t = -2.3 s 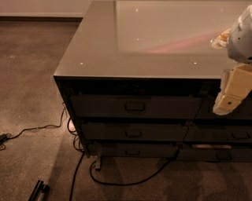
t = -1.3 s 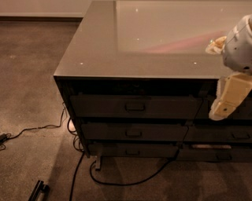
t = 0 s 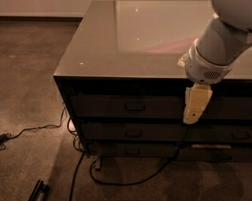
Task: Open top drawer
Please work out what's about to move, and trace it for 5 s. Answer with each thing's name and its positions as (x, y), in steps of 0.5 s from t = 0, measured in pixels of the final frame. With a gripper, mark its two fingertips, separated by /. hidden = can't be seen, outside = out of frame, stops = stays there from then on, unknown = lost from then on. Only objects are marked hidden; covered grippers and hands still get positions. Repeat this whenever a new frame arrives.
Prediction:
robot gripper: (179, 63)/(189, 122) (163, 71)/(177, 128) (152, 79)/(167, 131) (151, 82)/(163, 130) (155, 81)/(163, 127) (155, 78)/(164, 125) (159, 83)/(165, 129) (163, 90)/(167, 134) (162, 93)/(167, 137) (160, 95)/(162, 136) (154, 92)/(156, 131)

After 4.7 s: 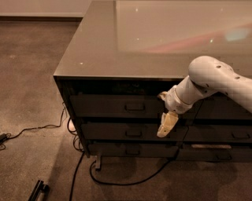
gray drawer with metal handle: (136, 103) (136, 103) (136, 103) (136, 103) (136, 103) (136, 104) (136, 107) (137, 112) (137, 112) (136, 110) (136, 109)
green snack bag: (130, 85) (130, 85) (130, 85) (130, 85) (130, 85) (130, 87) (131, 91) (131, 98) (131, 98) (131, 95) (131, 94)
robot gripper: (159, 96)/(160, 136) (153, 91)/(155, 131) (154, 91)/(155, 130) (157, 93)/(156, 129) (159, 96)/(157, 128) (158, 100)/(156, 127) (153, 106)/(153, 128) (153, 115)/(154, 125) (153, 115)/(154, 124) (154, 105)/(155, 131) (155, 102)/(157, 139)

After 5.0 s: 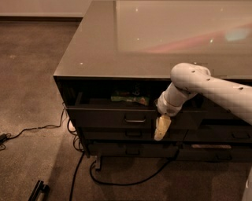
gray drawer with metal handle: (136, 109) (136, 110) (137, 116) (137, 121) (137, 121) (137, 122) (137, 123) stops
green snack bag: (131, 94) (131, 95) (131, 103) (132, 109) (132, 109) (132, 110) (132, 112) stops
robot gripper: (155, 102)/(157, 139) (157, 105)/(158, 141) (158, 118)/(160, 142) (158, 127)/(161, 140) (158, 127)/(161, 140) (159, 129)/(161, 143) (158, 129)/(162, 148) (158, 119)/(166, 154) (160, 110)/(167, 150) (161, 104)/(169, 148) (163, 103)/(170, 149)

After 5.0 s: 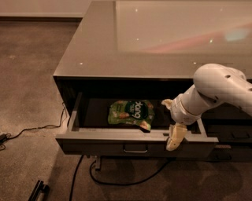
gray drawer with metal handle: (137, 125) (137, 125) (137, 125) (137, 125) (137, 125) (137, 125) (137, 125) (137, 128) (137, 131) (137, 132) (137, 134)
green snack bag: (132, 114) (132, 114) (132, 114) (132, 114) (132, 114) (132, 114) (132, 114) (132, 118) (132, 122) (132, 123) (132, 126)
robot gripper: (163, 103)/(170, 149) (164, 108)/(168, 141) (165, 112)/(167, 133) (165, 118)/(166, 125) (163, 121)/(165, 123) (159, 124)/(160, 126) (156, 127)/(158, 130) (157, 131)/(160, 135) (159, 136)/(161, 139) (159, 140)/(162, 143) (160, 143)/(163, 147)

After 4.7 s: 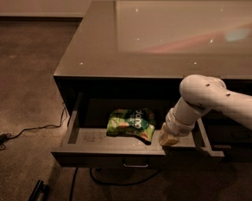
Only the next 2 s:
robot gripper: (159, 141)/(162, 144) (160, 145)/(163, 148) (161, 146)/(163, 150) (160, 144)/(163, 150) (159, 139)/(164, 152)

